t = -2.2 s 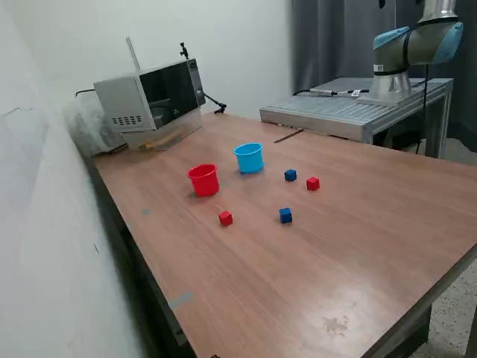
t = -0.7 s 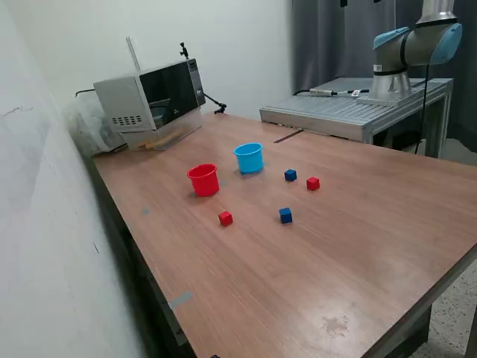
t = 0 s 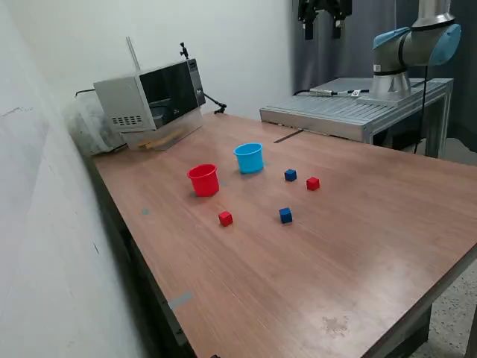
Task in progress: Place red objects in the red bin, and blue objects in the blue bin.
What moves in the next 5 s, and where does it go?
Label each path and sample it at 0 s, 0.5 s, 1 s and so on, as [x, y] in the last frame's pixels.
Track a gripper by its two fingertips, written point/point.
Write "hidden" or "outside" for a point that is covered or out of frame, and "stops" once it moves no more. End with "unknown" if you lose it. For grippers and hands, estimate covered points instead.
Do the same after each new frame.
blue cube: [291, 175] [291, 175] [291, 175] [291, 175] [291, 175] [291, 175] [291, 175] [290, 175] [287, 168] [278, 139] [267, 137]
gripper: [311, 39]/[336, 38] [291, 96]/[314, 100] [281, 131]/[303, 136] [284, 145]/[307, 150] [286, 161]/[309, 165] [287, 167]/[310, 173] [284, 168]/[306, 174] [296, 177]/[296, 177] [290, 173]/[290, 173] [284, 134]/[284, 134] [273, 120]/[273, 120]

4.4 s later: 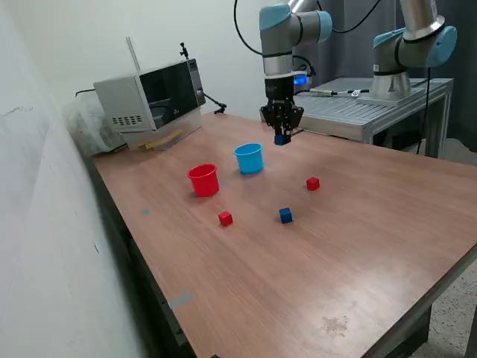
blue cube: [280, 139] [269, 138] [258, 136] [253, 151] hidden hidden hidden hidden hidden hidden hidden
gripper: [284, 142]/[284, 142] [278, 120]/[278, 120] [259, 133]/[259, 133] [256, 138]/[256, 138] [248, 128]/[261, 133] [262, 85]/[281, 86] [294, 52]/[320, 49] [308, 49]/[338, 44] [297, 99]/[323, 99] [289, 178]/[308, 191] [280, 195]/[295, 211]

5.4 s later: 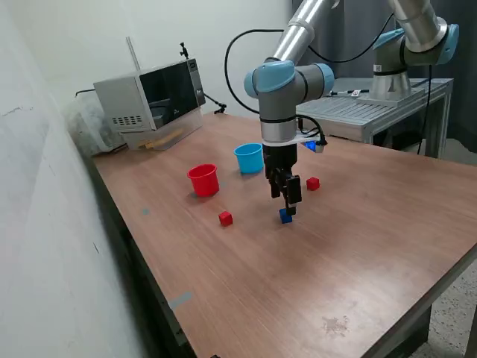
blue cube: [285, 216] [285, 216] [286, 212] [272, 179] [258, 145] [246, 120] [245, 128] [244, 135] hidden hidden hidden
gripper: [277, 198]/[292, 215] [288, 213]/[288, 213] [288, 209]/[288, 209] [284, 151]/[284, 151] [273, 118]/[273, 118] [246, 117]/[246, 117] [246, 126]/[246, 126] [246, 133]/[246, 133] [245, 121]/[252, 128] [267, 81]/[282, 84] [313, 56]/[343, 53]

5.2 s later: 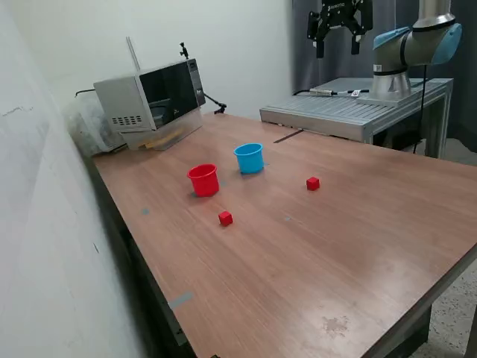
gripper: [322, 59]/[354, 55] [318, 108]/[349, 108] [316, 143]/[345, 147] [312, 159]/[339, 165] [306, 169]/[331, 176] [319, 178]/[319, 178] [321, 179]/[321, 179] [319, 176]/[319, 176] [310, 168]/[326, 172] [305, 167]/[330, 173] [306, 172]/[331, 179]

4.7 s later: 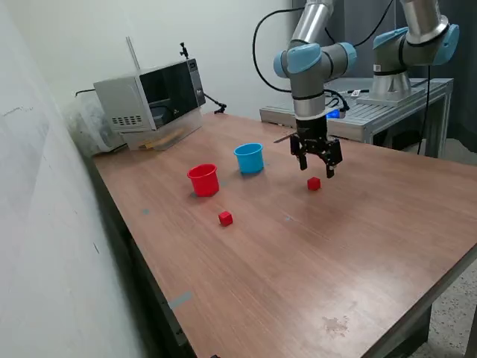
red cube: [314, 183] [314, 183] [314, 182] [307, 165] [290, 119] [246, 124] [203, 141] [200, 158] hidden hidden hidden
gripper: [306, 170]/[331, 177] [314, 178]/[324, 181] [320, 182]/[320, 182] [314, 163]/[314, 163] [302, 114]/[302, 114] [241, 117]/[241, 117] [208, 141]/[208, 141] [203, 156]/[203, 156] [202, 153]/[206, 159] [210, 125]/[220, 132] [252, 81]/[273, 83]

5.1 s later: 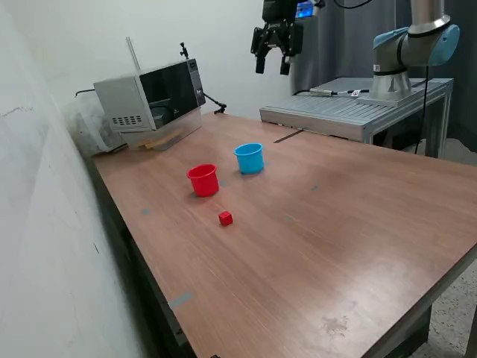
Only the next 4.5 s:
gripper: [260, 74]/[283, 75] [278, 77]/[306, 77] [251, 127]/[277, 132] [236, 178]/[260, 188] [218, 191]/[236, 204] [212, 196]/[228, 210] [214, 203]/[230, 216] [215, 204]/[231, 218] [216, 205]/[232, 219] [229, 219]/[229, 219]

